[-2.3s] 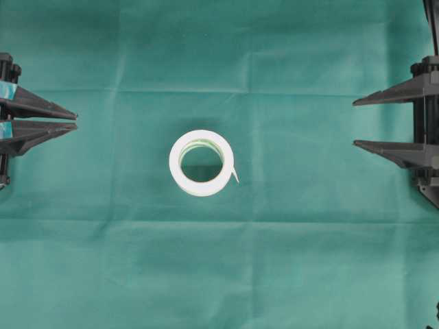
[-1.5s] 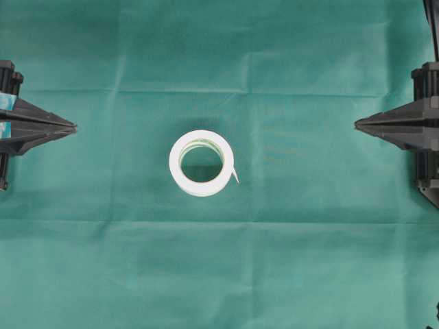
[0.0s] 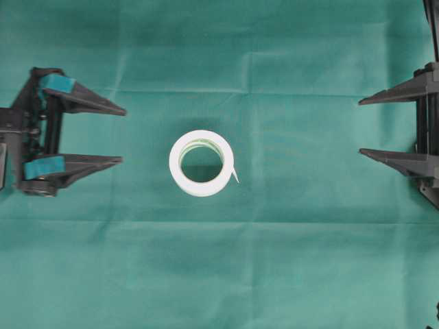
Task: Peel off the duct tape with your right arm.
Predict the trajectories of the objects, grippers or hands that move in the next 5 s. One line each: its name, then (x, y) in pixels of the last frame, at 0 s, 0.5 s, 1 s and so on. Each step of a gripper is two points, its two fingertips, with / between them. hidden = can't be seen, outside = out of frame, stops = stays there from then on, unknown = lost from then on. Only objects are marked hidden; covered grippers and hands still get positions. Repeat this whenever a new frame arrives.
white duct tape roll: (202, 163) (202, 163) (202, 163) (202, 163) (202, 163) (202, 163) (200, 162) (196, 159) (192, 157) (198, 151) (208, 145)
robot's left gripper: (127, 111)/(120, 170) (188, 118)/(185, 175) (203, 128)/(200, 184) (200, 148)/(197, 199) (206, 157)/(203, 205) (208, 164)/(206, 209) (205, 167)/(203, 210) (202, 182)/(201, 193) (200, 181)/(199, 191) (207, 176)/(206, 188) (216, 175)/(213, 188)

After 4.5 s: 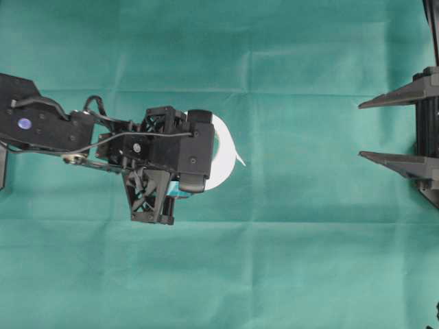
white duct tape roll: (198, 151) (208, 145) (208, 135) (208, 127) (208, 125) (207, 126) (206, 127) (204, 127) (204, 127) (206, 127) (207, 133)
robot's left gripper: (207, 177)/(206, 189) (215, 176)/(212, 189) (219, 168)/(216, 181) (220, 155)/(218, 168) (220, 154)/(218, 167) (221, 155)/(219, 168) (219, 156)/(217, 169) (218, 160)/(216, 173) (217, 162)/(215, 175) (217, 163)/(214, 176) (214, 169)/(211, 181)
robot's right gripper: (365, 158)/(361, 109) (365, 158)/(361, 110) (363, 158)/(358, 111) (332, 160)/(328, 113) (288, 158)/(285, 113) (255, 153)/(255, 109) (249, 148)/(249, 110) (250, 128)/(250, 126) (250, 127)/(250, 127) (251, 127)/(251, 127) (261, 128)/(261, 127)

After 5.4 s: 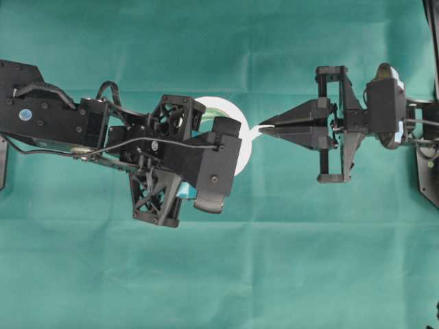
white duct tape roll: (208, 141) (204, 155) (202, 176) (200, 200) (203, 218) (206, 235) (213, 243) (211, 267) (210, 266) (206, 268) (193, 279)
robot's left gripper: (208, 180)/(204, 192) (202, 194)/(197, 206) (187, 214)/(180, 224) (177, 233)/(169, 243) (170, 263)/(161, 273) (173, 268)/(164, 277) (178, 278)/(168, 287) (175, 296)/(165, 305) (176, 295)/(165, 304) (175, 295)/(164, 304) (169, 301)/(159, 310)
robot's right gripper: (261, 128)/(261, 128) (264, 129)/(264, 129) (280, 121)/(280, 121) (281, 117)/(281, 117) (282, 116)/(282, 116) (284, 117)/(284, 117) (285, 118)/(285, 118) (286, 118)/(286, 117) (286, 118)/(286, 118) (286, 119)/(286, 119) (291, 132)/(294, 94)

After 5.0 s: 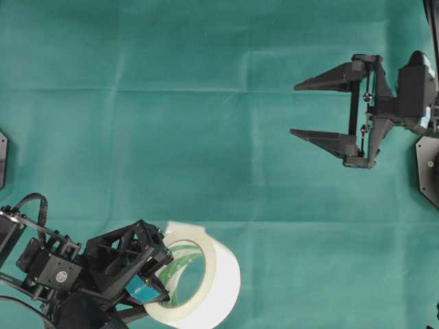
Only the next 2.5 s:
white duct tape roll: (193, 280) (204, 229) (217, 147) (221, 120) (219, 134) (217, 147)
robot's left gripper: (169, 301)/(159, 310) (184, 272)/(174, 281) (204, 182)/(197, 192) (207, 119)/(201, 129) (205, 150)/(198, 159) (204, 170)/(199, 180)
robot's right gripper: (291, 132)/(293, 94) (305, 132)/(307, 95) stops

